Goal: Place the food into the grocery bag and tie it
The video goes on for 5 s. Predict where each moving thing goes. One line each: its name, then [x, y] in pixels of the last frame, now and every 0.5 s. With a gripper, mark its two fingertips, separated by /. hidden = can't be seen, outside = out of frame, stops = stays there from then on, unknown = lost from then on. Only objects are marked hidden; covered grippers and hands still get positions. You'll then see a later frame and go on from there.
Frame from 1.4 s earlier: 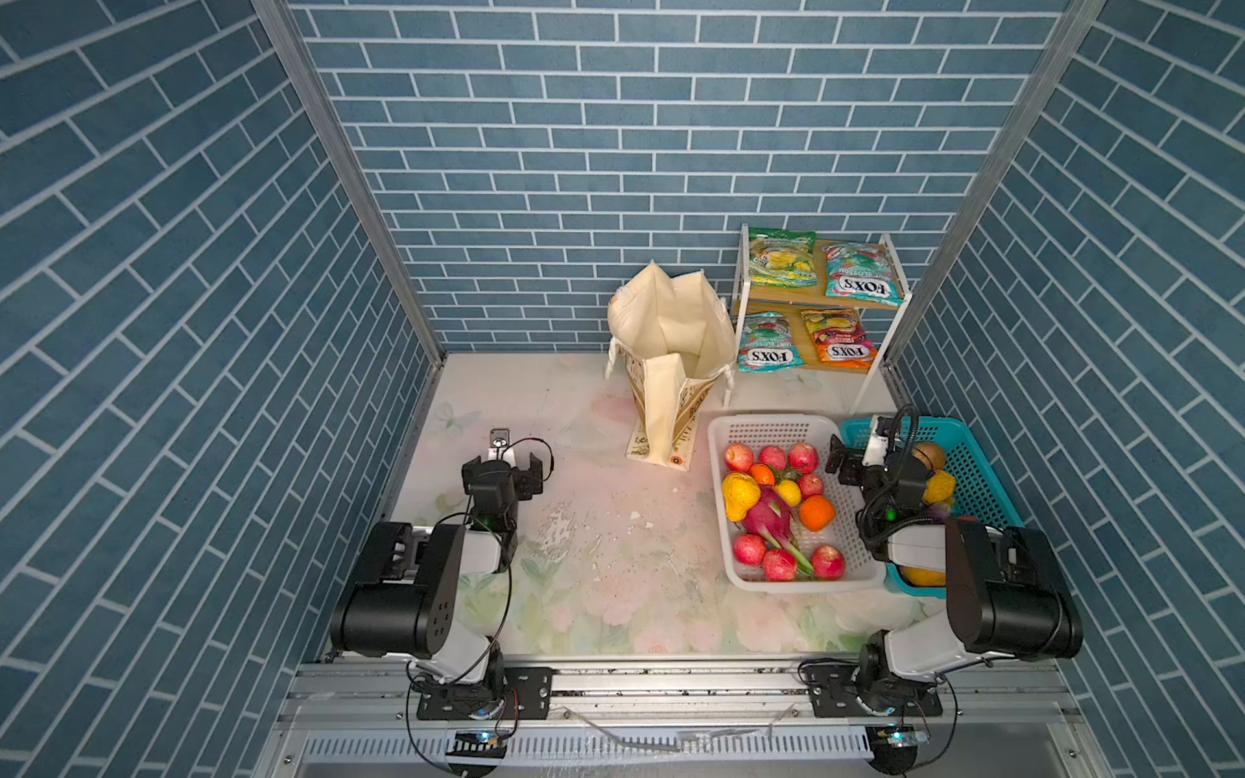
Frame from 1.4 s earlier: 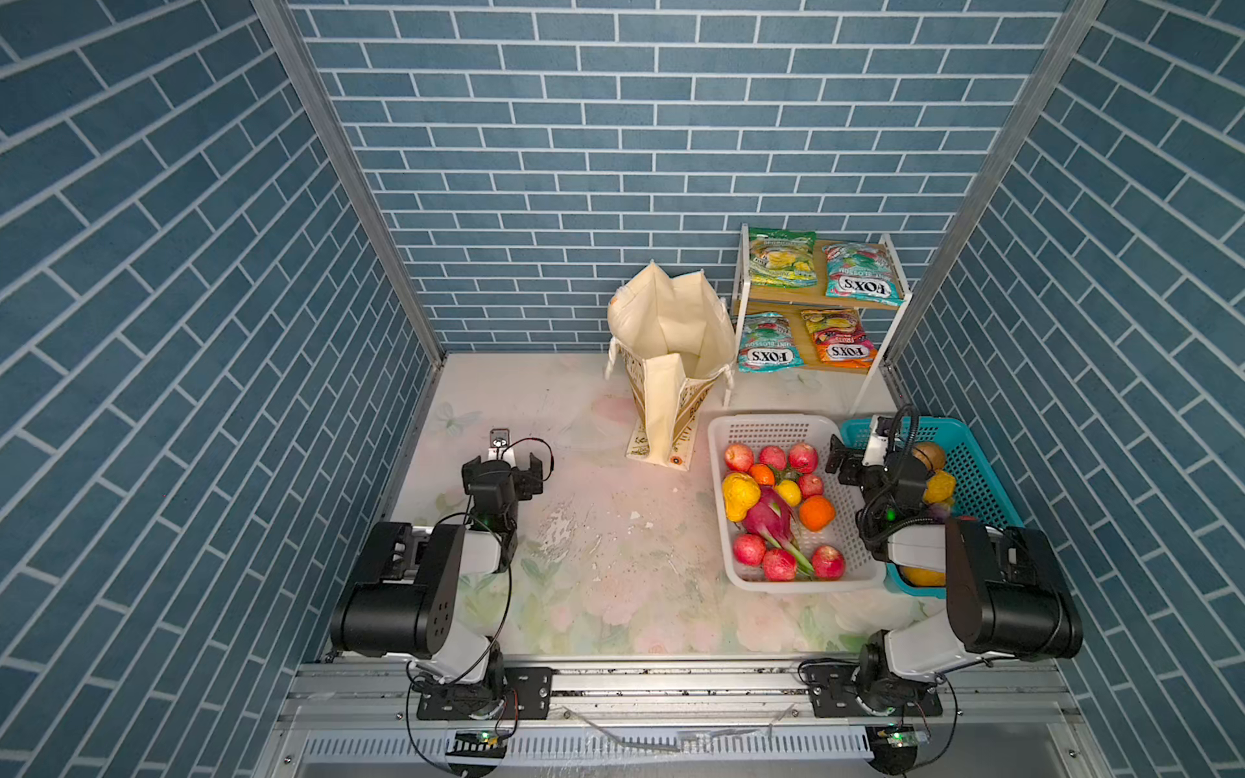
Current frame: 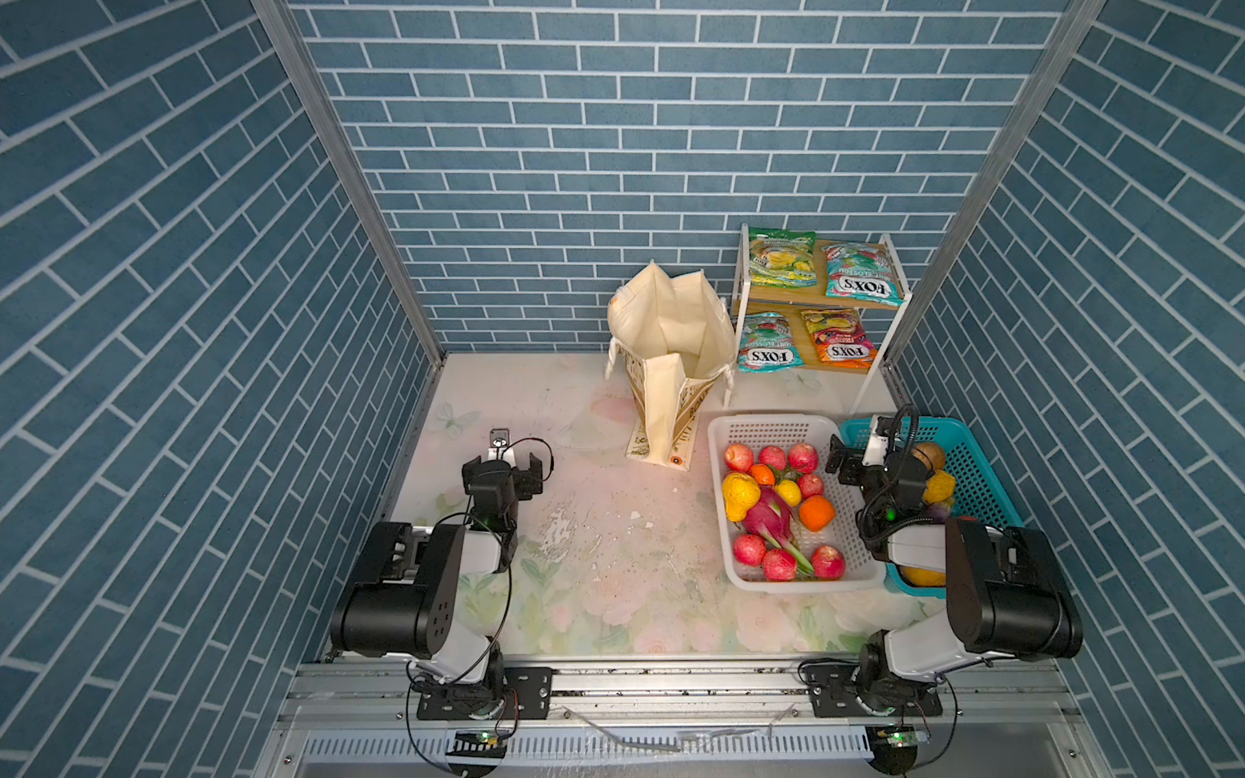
cream grocery bag: [669, 358] [669, 358] [669, 358] [669, 358] [669, 358] [669, 358] [656, 366] [626, 410] [633, 487] [640, 488] [644, 483]
robot's left gripper: [483, 458]/[530, 456] [442, 423]/[494, 407] [472, 360]/[521, 342] [572, 313]/[612, 298] [593, 331]/[628, 316] [611, 326]/[626, 318] [605, 333]/[606, 333] [564, 398]/[564, 398] [567, 477]/[569, 476] [559, 479]/[574, 476] [571, 467]/[571, 467]
robot's right gripper: [832, 438]/[879, 443] [865, 430]/[903, 443] [858, 394]/[887, 416] [783, 364]/[810, 382] [734, 352]/[762, 368] [718, 342]/[740, 353] [707, 347]/[708, 347] [701, 384]/[702, 384] [710, 452]/[710, 452] [703, 456]/[720, 456] [710, 448]/[711, 448]

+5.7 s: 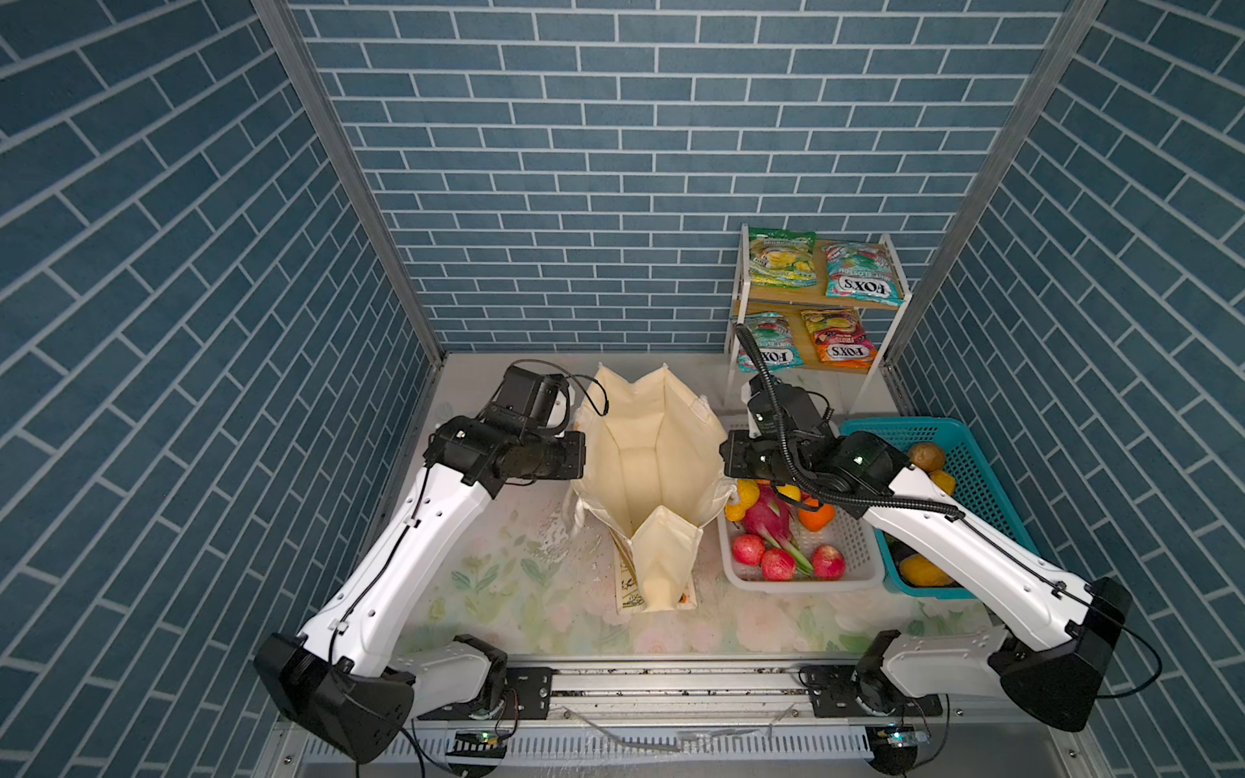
yellow mango: [739, 496] [739, 496] [739, 496] [739, 496] [739, 496] [739, 496] [740, 496] [742, 497] [748, 495] [777, 427] [698, 401]
robot's right gripper: [720, 448]/[727, 449] [753, 426]/[783, 428] [792, 459]/[822, 466] [749, 478]/[787, 489] [738, 480]/[774, 492] [730, 480]/[766, 492] [723, 483]/[757, 495] [725, 486]/[755, 496] [733, 485]/[759, 494] [786, 406]/[817, 412] [670, 404]/[700, 403]

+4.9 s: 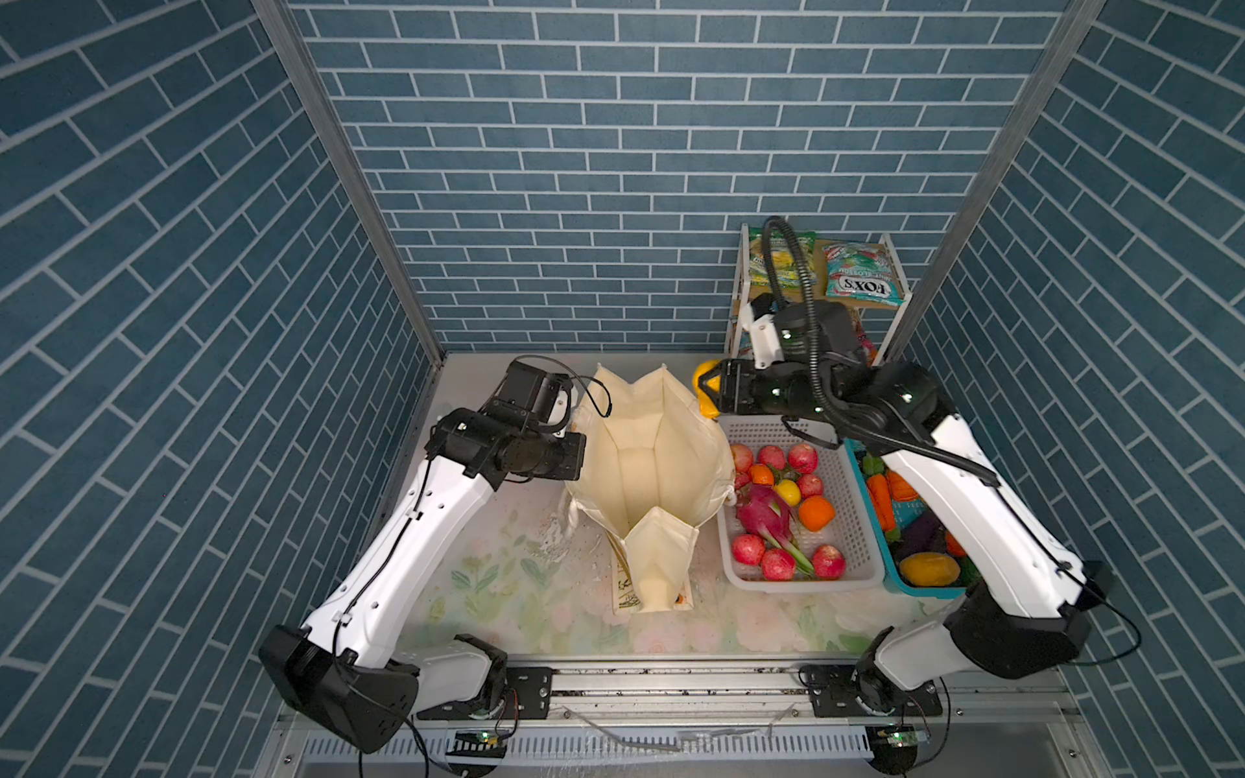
yellow mango: [712, 389] [640, 451] [640, 477] [642, 488] stops
robot's right gripper: [700, 383]/[729, 383] [625, 448]/[653, 442] [622, 473]/[649, 467] [624, 484]/[651, 478] [617, 475]/[663, 465] [664, 375]/[716, 372] [786, 450]/[839, 458] [773, 511]/[819, 507] [760, 522]/[800, 497] [750, 524]/[786, 494] [743, 523]/[778, 494]

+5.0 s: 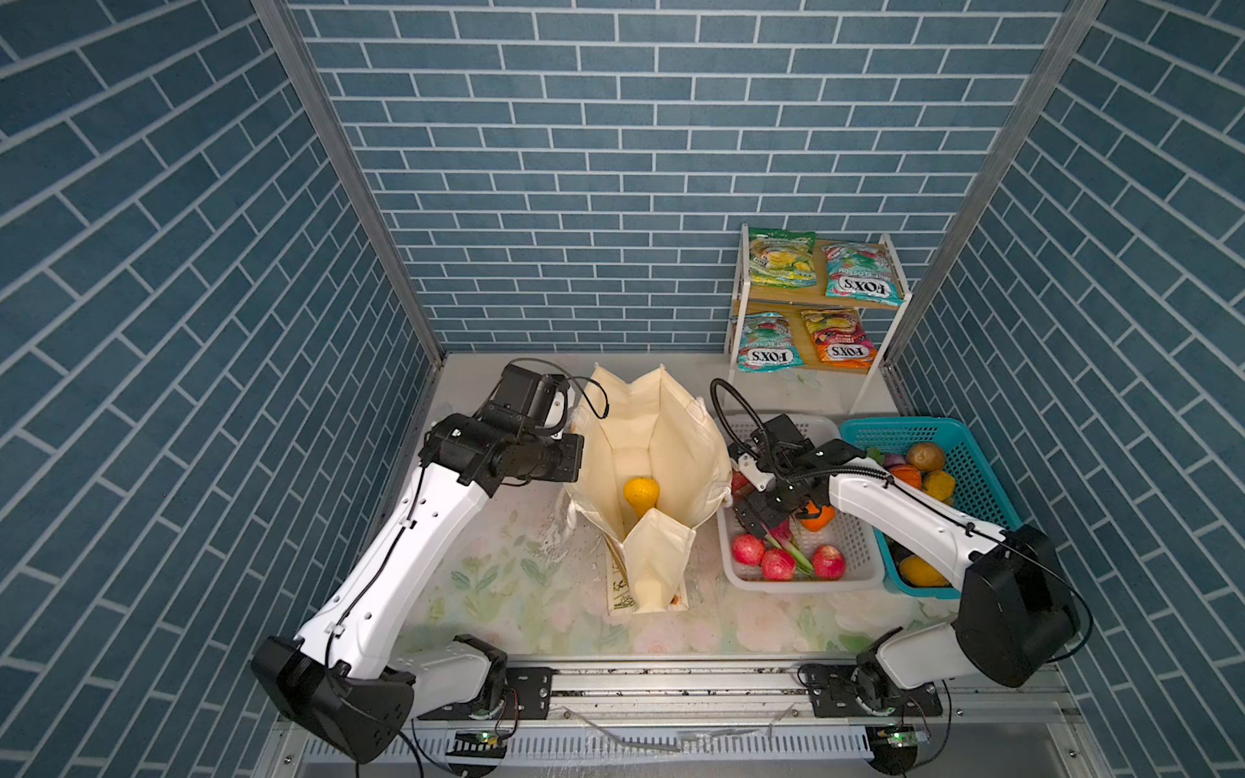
pink dragon fruit: [766, 519] [765, 515] [766, 512] [799, 468] [803, 395] [679, 375] [640, 424] [644, 461] [640, 478] [640, 488] [637, 493]
robot's right gripper: [743, 523]/[778, 494] [744, 527]/[778, 498] [748, 523]/[778, 498] [774, 474]/[812, 452] [779, 393]/[823, 381] [656, 379]/[694, 363] [621, 424]/[657, 407] [626, 464]/[661, 449] [621, 483]/[655, 468] [624, 495]/[658, 479] [620, 499]/[659, 478]

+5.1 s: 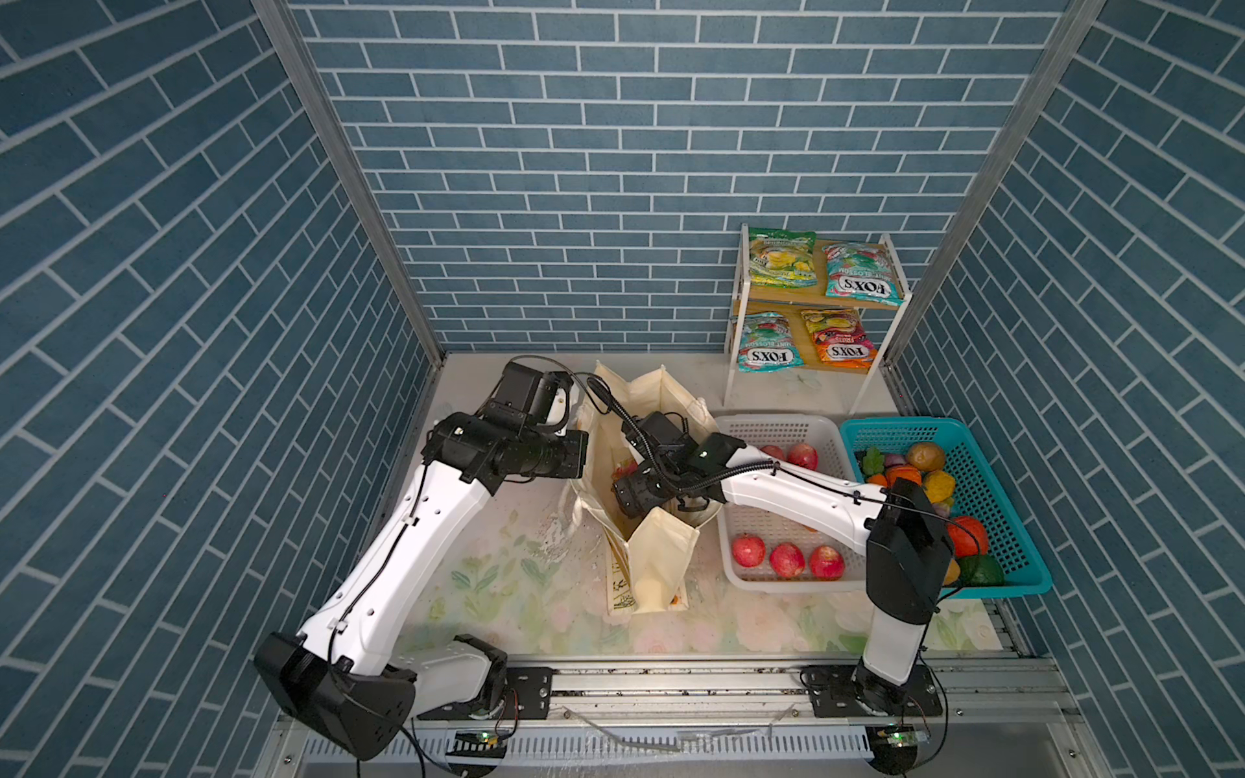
robot's right gripper: [619, 499]/[659, 477] [621, 441]/[668, 418] [725, 386]/[782, 372] [799, 468]/[850, 475] [797, 506]/[841, 522] [817, 509]/[850, 533] [819, 503]/[843, 531] [812, 498]/[836, 528] [808, 492]/[834, 526] stops

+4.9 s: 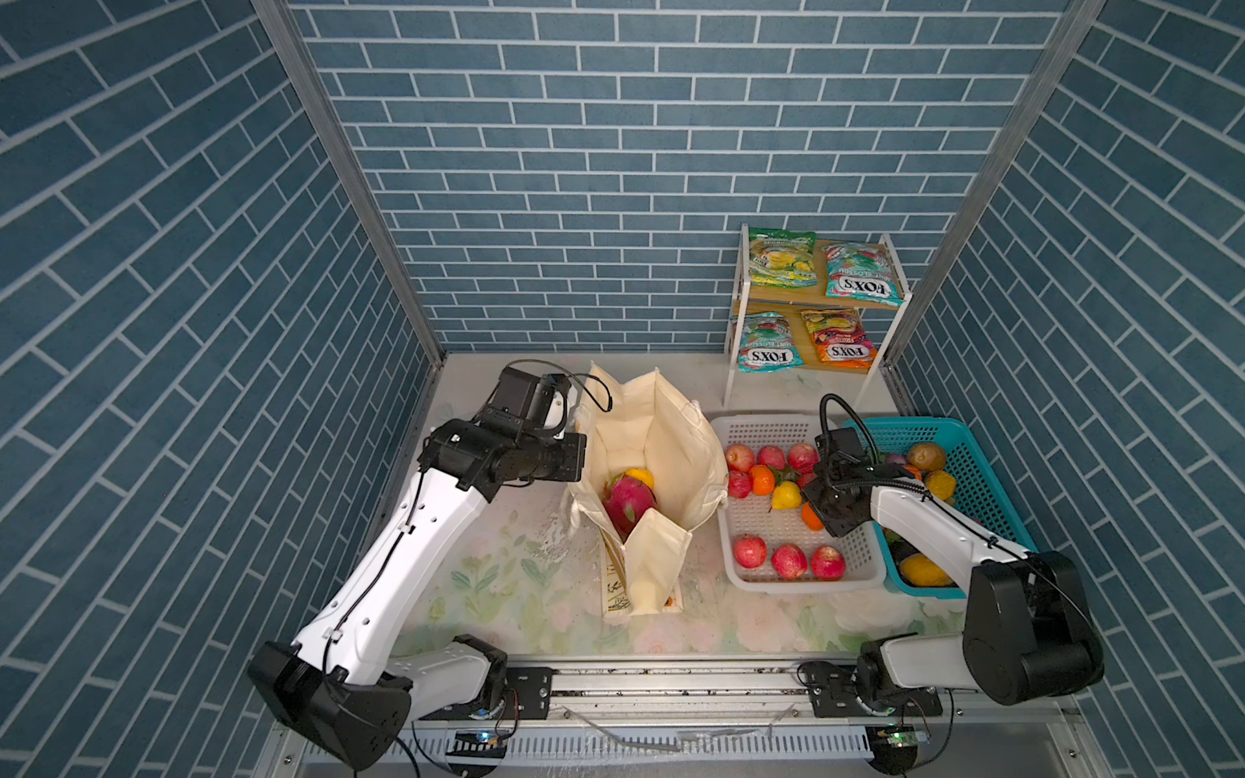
large orange: [817, 512] [827, 453] [722, 420] [648, 461] [634, 478] [634, 506] hidden hidden hidden hidden hidden
robot's right gripper: [813, 500]/[829, 520] [822, 438]/[837, 460] [710, 416]/[734, 419] [636, 459]/[660, 451] [620, 478]/[644, 469] [623, 510]/[645, 500] [616, 521]/[652, 506] [625, 473]/[671, 451] [698, 392]/[752, 376] [803, 431]/[847, 441] [773, 504]/[808, 520]

